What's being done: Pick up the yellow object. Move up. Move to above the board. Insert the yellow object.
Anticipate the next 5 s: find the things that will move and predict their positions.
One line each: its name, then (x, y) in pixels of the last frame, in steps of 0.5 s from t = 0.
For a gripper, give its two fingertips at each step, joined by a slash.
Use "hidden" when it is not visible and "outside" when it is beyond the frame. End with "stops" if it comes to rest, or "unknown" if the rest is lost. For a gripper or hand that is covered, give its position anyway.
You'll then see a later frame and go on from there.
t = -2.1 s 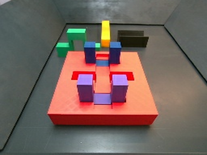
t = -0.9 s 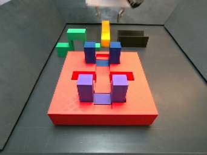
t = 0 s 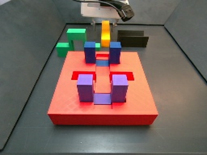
yellow bar: (105, 33) (105, 33) (105, 33) (105, 33) (103, 33) (101, 32) (100, 31) (99, 30) hidden hidden hidden
gripper: (112, 31)/(95, 30) (111, 33)/(94, 32) (110, 36)/(93, 34) (110, 35)/(93, 34) (105, 35)/(97, 34) (104, 35)/(96, 34) (104, 33)/(96, 33) (103, 30)/(96, 29) (104, 10)/(95, 10) outside outside

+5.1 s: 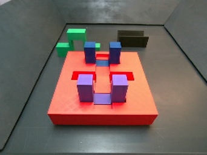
yellow bar: hidden hidden hidden hidden hidden (115, 14) (107, 39) (106, 53) (106, 57) (110, 57) (109, 56)
gripper: outside outside outside outside outside (118, 18)/(101, 19) (114, 43)/(97, 43) (114, 51)/(98, 50) (114, 55)/(99, 55) (117, 52)/(102, 53) (114, 53)/(99, 54)

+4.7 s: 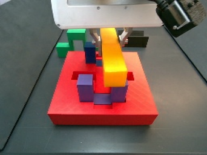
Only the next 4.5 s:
yellow bar: (112, 56) (108, 57) (105, 57) (104, 59) (105, 62) (104, 65) (102, 68) (102, 72) (103, 76) (103, 78)
gripper: (117, 53)/(101, 53) (113, 53)/(98, 54) (112, 54)/(96, 54) (110, 55)/(95, 54) (111, 58)/(96, 57) (111, 60)/(96, 60) (108, 65)/(93, 64) (108, 68)/(94, 68) (108, 72)/(94, 71) (108, 75)/(95, 74)

